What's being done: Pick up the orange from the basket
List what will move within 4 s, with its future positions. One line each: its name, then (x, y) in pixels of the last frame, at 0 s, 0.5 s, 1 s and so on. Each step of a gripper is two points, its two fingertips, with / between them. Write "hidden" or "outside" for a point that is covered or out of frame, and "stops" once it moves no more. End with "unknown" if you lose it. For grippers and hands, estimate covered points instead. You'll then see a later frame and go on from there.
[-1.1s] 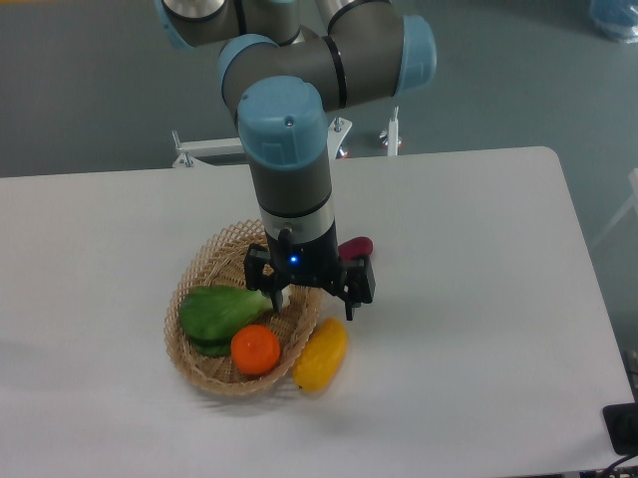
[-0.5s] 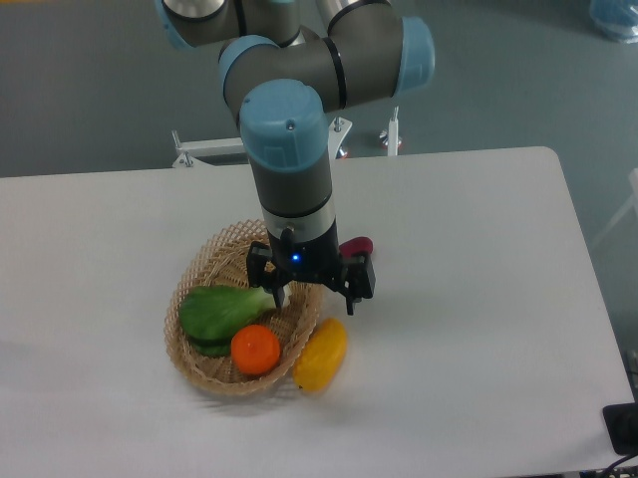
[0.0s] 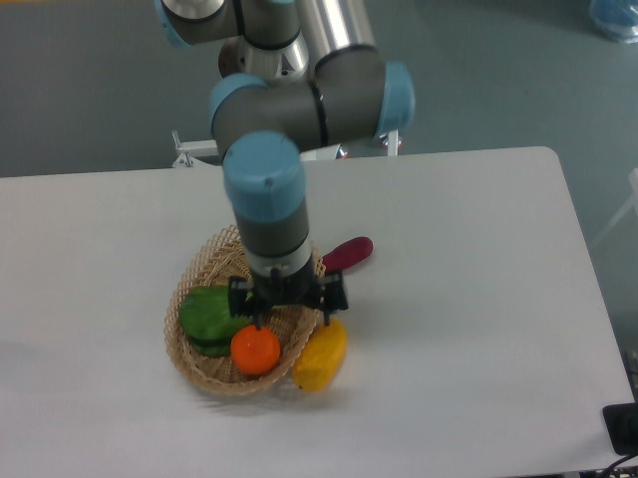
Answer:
orange: (255, 350) (255, 350) (255, 350) (255, 350) (255, 352) (256, 352) (268, 354) (306, 329) (344, 305)
gripper: (326, 319)/(263, 324) (289, 337)/(232, 343) (282, 345)/(226, 349) (279, 347)/(225, 351) (276, 350)/(231, 353) (272, 351)/(234, 353) (286, 353)/(244, 352) (336, 328)/(292, 323) (368, 303)/(323, 295)

